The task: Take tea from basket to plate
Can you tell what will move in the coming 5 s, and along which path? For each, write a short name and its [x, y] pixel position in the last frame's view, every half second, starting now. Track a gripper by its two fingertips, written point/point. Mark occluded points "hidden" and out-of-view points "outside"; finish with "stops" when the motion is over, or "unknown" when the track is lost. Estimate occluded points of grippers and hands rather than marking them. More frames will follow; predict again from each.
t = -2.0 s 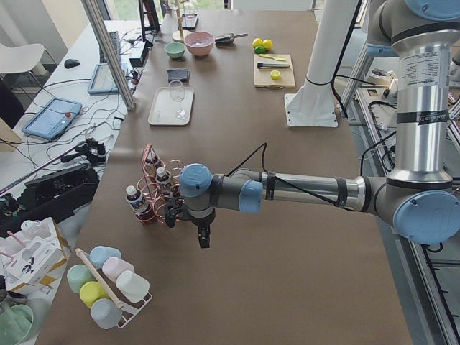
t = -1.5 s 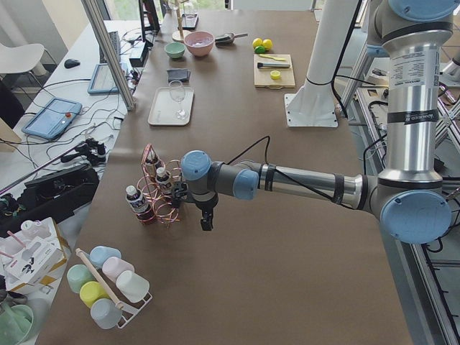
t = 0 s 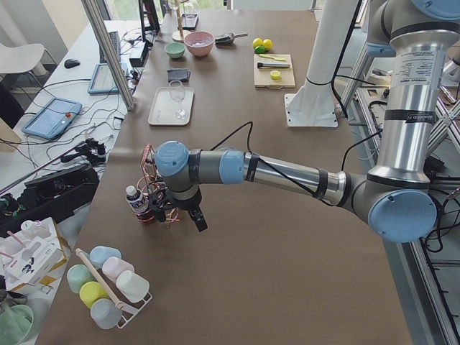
robot's left gripper: [202, 229]/[192, 207] [197, 188]/[176, 174] [195, 176]/[170, 166] [182, 173]/[157, 166] [171, 169]/[145, 163] [160, 166]/[136, 162] [159, 163]/[136, 160] [161, 169]/[140, 166] [155, 169]/[147, 168] [158, 166]/[140, 164] [157, 164]/[141, 163]
robot's right gripper: [225, 7]/[225, 0] [225, 6]/outside [224, 6]/[223, 0] [224, 6]/[222, 0] [219, 12]/[217, 6] [215, 19]/[211, 13] [212, 25]/[206, 18] [211, 29]/[204, 22] [212, 31]/[205, 24] stops

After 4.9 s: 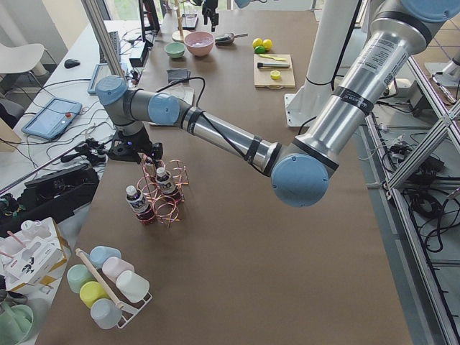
copper wire basket: [162, 190] [171, 173] [180, 156] [190, 139] [201, 122] [212, 106] [220, 96] [223, 98] [227, 100] stops
tea bottle with white cap: [155, 169] [161, 154] [168, 139] [176, 123] [187, 108] [199, 92] [207, 83] [212, 85] [217, 88] stops
tea bottle with white cap: [140, 206] [151, 189] [163, 173] [174, 157] [187, 139] [199, 121] [209, 110] [212, 110] [216, 111] [218, 111] [220, 111]
tea bottle with white cap: [168, 186] [178, 169] [188, 152] [197, 135] [208, 118] [218, 102] [226, 92] [230, 95] [234, 98] stops
robot's left gripper: [157, 165]/[141, 163] [152, 161]/[146, 160] [163, 137]/[157, 137] [179, 101]/[173, 101] [189, 79]/[184, 79] [206, 67]/[202, 68] [215, 61]/[210, 62] [223, 65]/[219, 66] [231, 68]/[226, 69] stops

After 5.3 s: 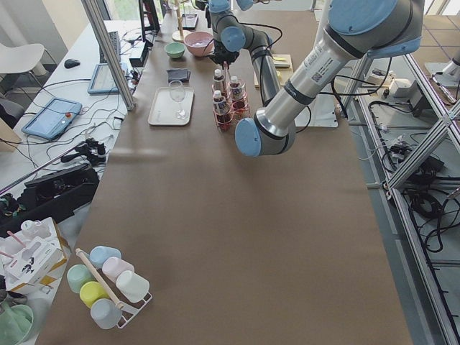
robot's right gripper: [216, 36]/[209, 29] [217, 35]/[210, 29] [215, 37]/[205, 31] [217, 43]/[206, 39] [226, 58]/[214, 54] [229, 63]/[217, 59] [226, 66]/[218, 63] [224, 69]/[218, 67] [223, 71]/[217, 68] [222, 73]/[213, 69] [221, 75]/[211, 72]

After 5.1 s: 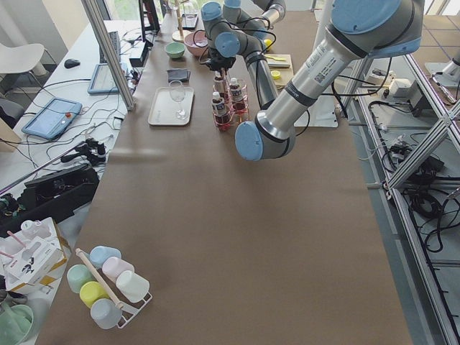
tea bottle with white cap: [220, 89] [220, 89] [221, 89] [221, 89] [221, 89] [223, 86] [226, 84] [226, 81] [224, 76] [220, 71] [212, 65]
robot's right gripper: [221, 76]/[211, 72] [221, 76]/[212, 72] [222, 77]/[214, 74] [223, 78]/[215, 75] [221, 77]/[216, 76] [223, 75]/[218, 74] [225, 72]/[220, 70] [229, 67]/[224, 66] [227, 61]/[222, 60] [222, 55]/[217, 54] [217, 49]/[212, 47]

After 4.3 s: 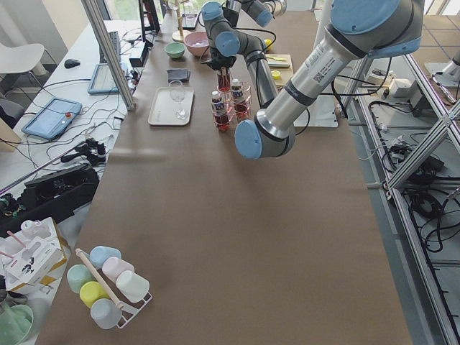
copper wire basket: [232, 101] [231, 101] [230, 101] [226, 99] [223, 101] [219, 120] [211, 155] [202, 189] [191, 198] [178, 205] [162, 209]
tea bottle with white cap: [224, 73] [215, 68] [207, 62] [192, 60] [178, 63] [171, 68] [169, 73] [166, 78] [167, 82] stops
tea bottle with white cap: [219, 111] [220, 111] [221, 111] [216, 110] [213, 113] [207, 134] [195, 170] [183, 205] [172, 217] [158, 224] [140, 227]
tea bottle with white cap: [239, 98] [238, 98] [237, 97] [232, 95] [230, 97] [226, 116] [217, 149] [208, 181] [198, 192] [185, 200] [169, 205]
robot's left gripper: [226, 75]/[222, 75] [226, 74]/[222, 75] [227, 74]/[223, 75] [225, 73]/[221, 74] [223, 69]/[219, 70] [215, 85]/[210, 86] [202, 120]/[197, 120] [187, 158]/[181, 159] [178, 174]/[173, 174] [161, 188]/[155, 188] [150, 191]/[145, 191]
robot's right gripper: [224, 58]/[219, 56] [220, 52]/[215, 51] [210, 45]/[205, 43] [192, 44]/[188, 42] [175, 48]/[171, 45] [166, 54]/[163, 51] [162, 59]/[159, 56] [164, 66]/[162, 63] [166, 68]/[164, 66] stops

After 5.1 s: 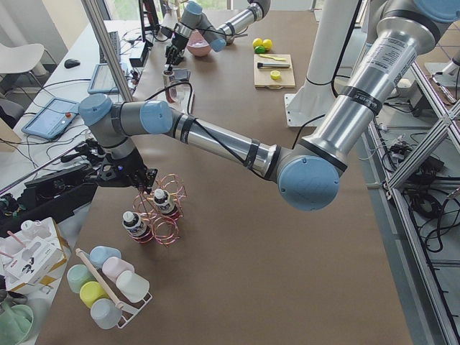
robot's left gripper: [150, 193]/[144, 193] [150, 197]/[141, 196] [156, 191]/[131, 190] [172, 171]/[145, 170] [207, 170]/[179, 166] [237, 218]/[213, 204] [233, 275]/[217, 250] [228, 293]/[215, 267] [220, 290]/[210, 265] [215, 291]/[205, 267] [215, 291]/[205, 267]
robot's right gripper: [168, 71]/[166, 68] [171, 70]/[165, 65] [175, 67]/[167, 60] [185, 51]/[177, 46] [198, 27]/[191, 23] [217, 12]/[213, 8] [227, 9]/[225, 3] [232, 8]/[233, 2] stops

